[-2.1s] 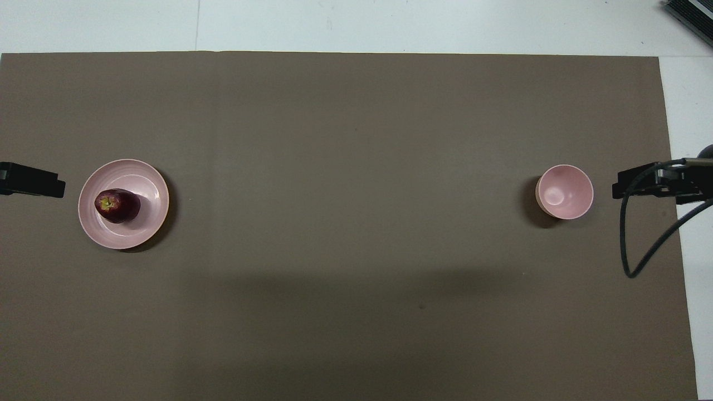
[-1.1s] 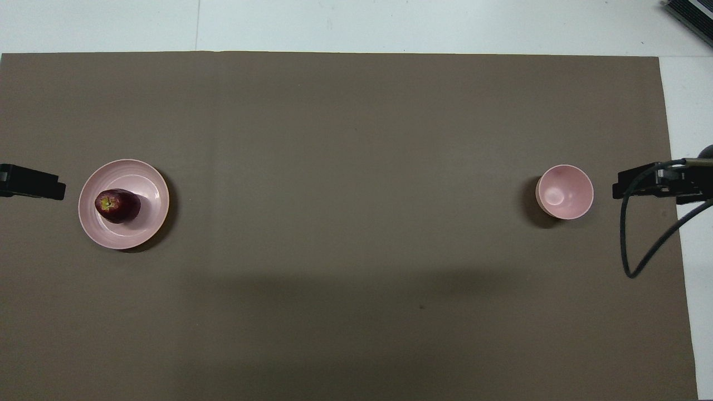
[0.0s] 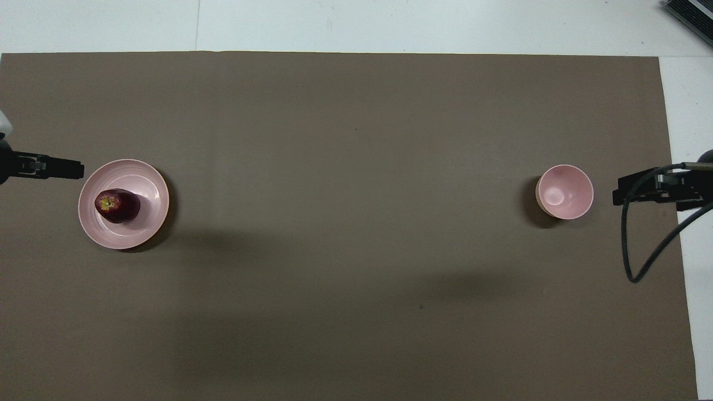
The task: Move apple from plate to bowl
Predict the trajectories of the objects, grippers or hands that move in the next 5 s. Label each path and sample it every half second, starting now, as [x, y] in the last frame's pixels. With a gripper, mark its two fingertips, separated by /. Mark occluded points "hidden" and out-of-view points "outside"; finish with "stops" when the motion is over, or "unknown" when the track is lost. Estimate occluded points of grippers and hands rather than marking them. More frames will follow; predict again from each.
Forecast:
dark red apple: [117, 205] [117, 205] [116, 205] [114, 203] [118, 185] [152, 170] [207, 170] [264, 176] [296, 188] [309, 191] [313, 189]
robot's left gripper: [74, 171]/[17, 167] [111, 187]/[65, 184] [125, 200]/[83, 199] [126, 203]/[92, 202] [124, 184]/[87, 181] [173, 167]/[140, 167] [234, 164]/[208, 168] [294, 177]/[268, 180] [318, 190]/[291, 191] stops
robot's right gripper: [676, 202]/[617, 197] [678, 224]/[618, 219] [633, 229]/[577, 220] [553, 227]/[506, 201] [465, 236]/[429, 201] [424, 248]/[397, 203] [356, 228]/[348, 177] [331, 216]/[328, 169] [322, 211]/[320, 164] [321, 213]/[317, 165] [337, 206]/[334, 159]

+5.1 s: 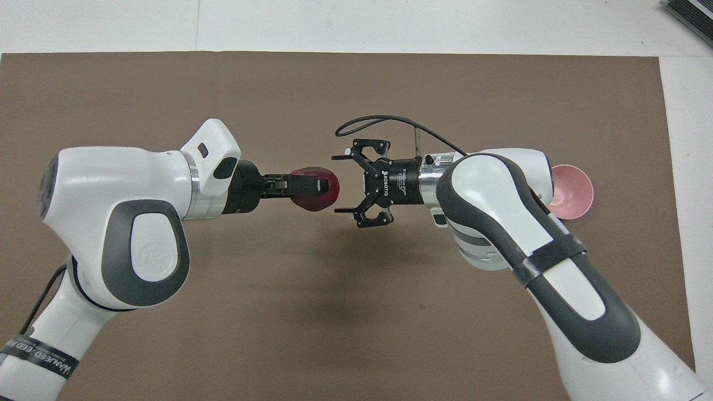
dark red apple: [314, 188] [313, 185] [320, 188] [320, 188] [339, 185] [354, 180] [473, 165] [530, 177] [569, 187] [559, 189] [559, 189]
robot's left gripper: [323, 185]/[295, 186] [324, 180]/[296, 182] [329, 183]/[300, 186] [329, 183]/[300, 186] [321, 174]/[286, 178] [238, 165]/[196, 159] [172, 147]/[119, 137] [95, 154]/[30, 146] [56, 169]/outside [35, 194]/outside [39, 215]/outside
robot's right gripper: [337, 207]/[334, 160] [329, 214]/[324, 167] [322, 211]/[317, 169] [321, 210]/[317, 170] [352, 201]/[346, 164] [422, 175]/[416, 139] [493, 177]/[476, 149] [571, 184]/[546, 163] [588, 195]/[559, 179] [612, 182]/[569, 170] [655, 179]/[603, 173]

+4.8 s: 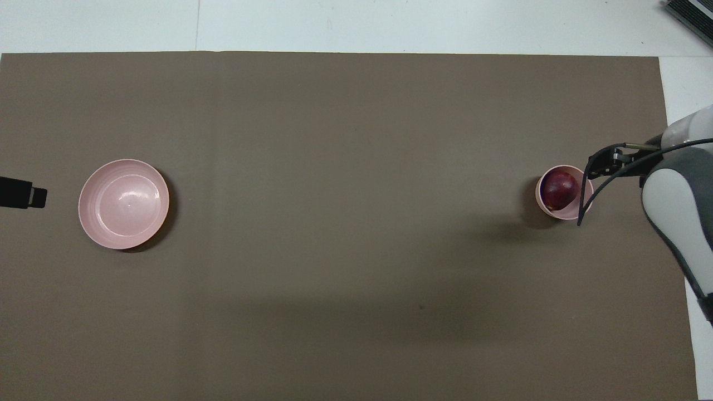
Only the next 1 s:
robot's right gripper: [640, 178]/[591, 171] [681, 188]/[622, 182] [693, 194]/[631, 188]

